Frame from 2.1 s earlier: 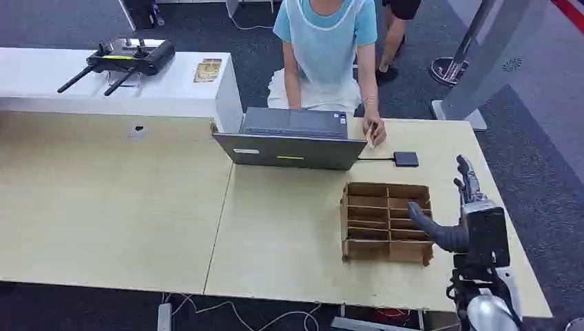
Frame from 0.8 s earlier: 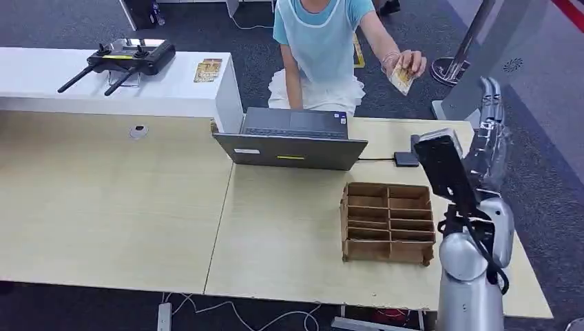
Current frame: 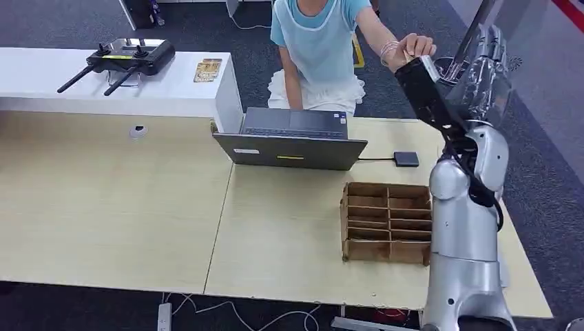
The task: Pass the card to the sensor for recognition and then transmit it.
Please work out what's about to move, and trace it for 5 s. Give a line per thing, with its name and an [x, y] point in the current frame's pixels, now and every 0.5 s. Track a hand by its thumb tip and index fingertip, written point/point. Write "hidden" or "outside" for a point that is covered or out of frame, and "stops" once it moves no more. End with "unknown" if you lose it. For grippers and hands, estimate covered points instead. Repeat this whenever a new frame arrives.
gold patterned card: [411, 64] hidden [449, 83] [466, 92] [481, 94] [499, 116] [501, 152] [496, 204] [506, 235] [512, 246] [509, 253]
robot hand: [433, 80]/[482, 27] [441, 84]/[492, 38] [444, 88]/[480, 60] [457, 96]/[470, 82] [476, 99]/[488, 82] [500, 112]/[507, 108] [502, 150]/[513, 144] [500, 201]/[510, 195] [510, 231]/[518, 224] [516, 242]/[523, 235] [513, 248]/[519, 240]
human hand on the right: [401, 62]/[410, 55] [426, 73]/[439, 71] [440, 82]/[452, 90] [447, 87]/[457, 88] [376, 144]/[383, 148] [370, 145]/[376, 149] [371, 144]/[377, 148] stops
human hand on the left: outside outside outside outside outside outside [318, 3]/[327, 1] [310, 4]/[319, 0] [313, 88]/[317, 97] [321, 107]/[326, 113] [320, 107]/[326, 113]

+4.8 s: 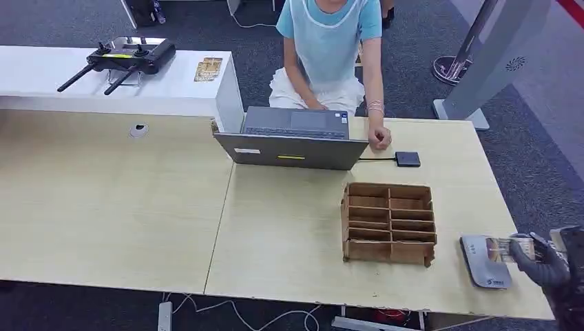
gold patterned card: [510, 250] [508, 257] [509, 265] [505, 259] [501, 205] [479, 131] [452, 95] [431, 91] [420, 88] [412, 87] [384, 103]
robot hand: [514, 245]/[520, 237] [511, 253]/[518, 245] [512, 261]/[518, 252] [506, 254]/[515, 246] [504, 201]/[511, 192] [477, 133]/[485, 118] [449, 100]/[456, 83] [430, 99]/[435, 82] [421, 103]/[437, 62] [433, 89]/[480, 24] [469, 110]/[537, 47]
human hand on the right: [373, 143]/[380, 146] [375, 143]/[382, 145] [385, 146]/[394, 149] [377, 146]/[383, 148] [379, 145]/[386, 147] [406, 115]/[420, 111] [420, 96]/[437, 86] [415, 97]/[429, 84] [412, 94]/[427, 82] [408, 87]/[422, 84] [384, 104]/[392, 110]

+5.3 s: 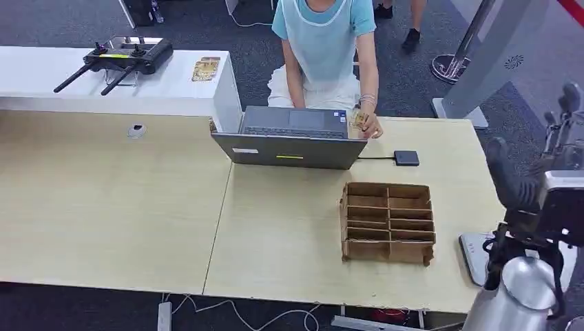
gold patterned card: [360, 119] [368, 134] [364, 133] hidden hidden hidden hidden hidden hidden hidden hidden
robot hand: [496, 142]/[569, 86] [436, 215]/[490, 161] [391, 247]/[432, 201] [378, 256]/[413, 207] [390, 265]/[422, 213] [400, 268]/[421, 214] [404, 264]/[421, 212] [405, 262]/[422, 211] stops
human hand on the right: [361, 125]/[366, 133] [369, 133]/[371, 144] [370, 135]/[370, 144] [367, 127]/[366, 136] stops

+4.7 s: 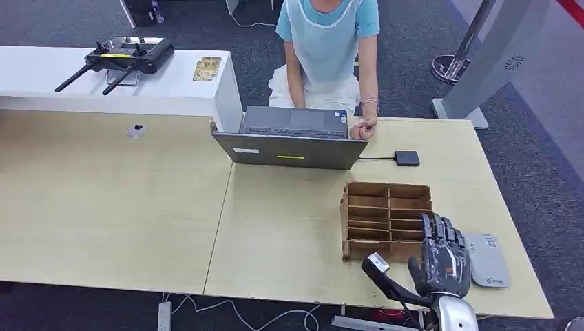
gold patterned card: hidden hidden [410, 230] [410, 232] [411, 232] [412, 205] [408, 151] [391, 92] [375, 83] [378, 83] [383, 83]
robot hand: [412, 259]/[425, 216] [407, 260]/[420, 215] [409, 247]/[413, 230] [412, 244]/[415, 231] [408, 238]/[415, 225] [408, 208]/[417, 195] [407, 155]/[415, 139] [387, 97]/[395, 80] [370, 88]/[377, 71] [373, 88]/[381, 72] [377, 92]/[389, 55]
human hand on the right: [366, 126]/[367, 136] [366, 126]/[367, 136] [366, 126]/[367, 136] [366, 126]/[367, 136] [366, 126]/[367, 136] [366, 126]/[367, 136] [366, 126]/[367, 136] [365, 127]/[367, 136] [366, 119]/[371, 124] [370, 98]/[380, 99] [376, 87]/[388, 91]

